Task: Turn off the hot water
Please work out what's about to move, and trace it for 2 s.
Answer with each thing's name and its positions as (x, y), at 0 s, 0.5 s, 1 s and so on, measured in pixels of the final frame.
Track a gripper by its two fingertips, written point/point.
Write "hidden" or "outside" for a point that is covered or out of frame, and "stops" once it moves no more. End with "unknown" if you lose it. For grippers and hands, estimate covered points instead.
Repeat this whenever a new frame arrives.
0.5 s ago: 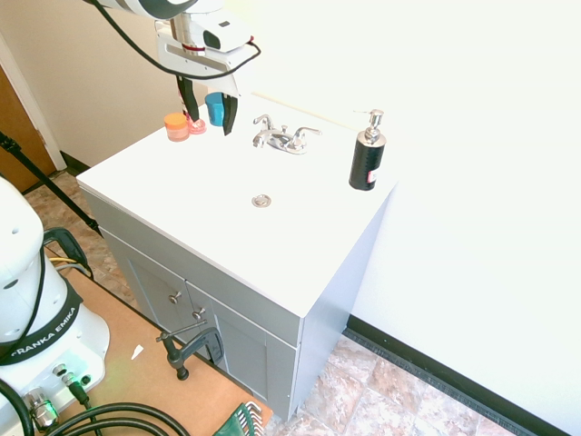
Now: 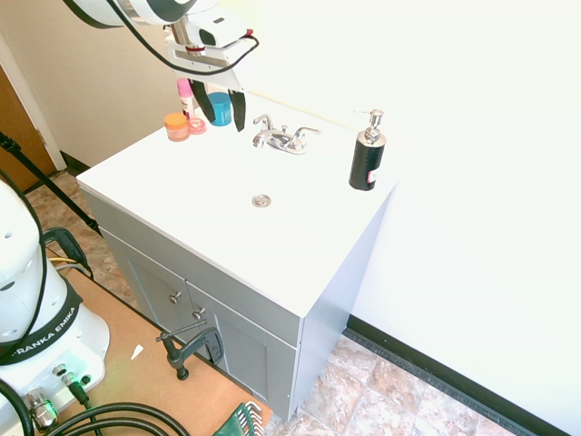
robot gripper: (212, 122)/(240, 132) (244, 120)/(269, 123) (260, 123)/(284, 122) (252, 121)/(275, 121) (249, 113)/(271, 113)

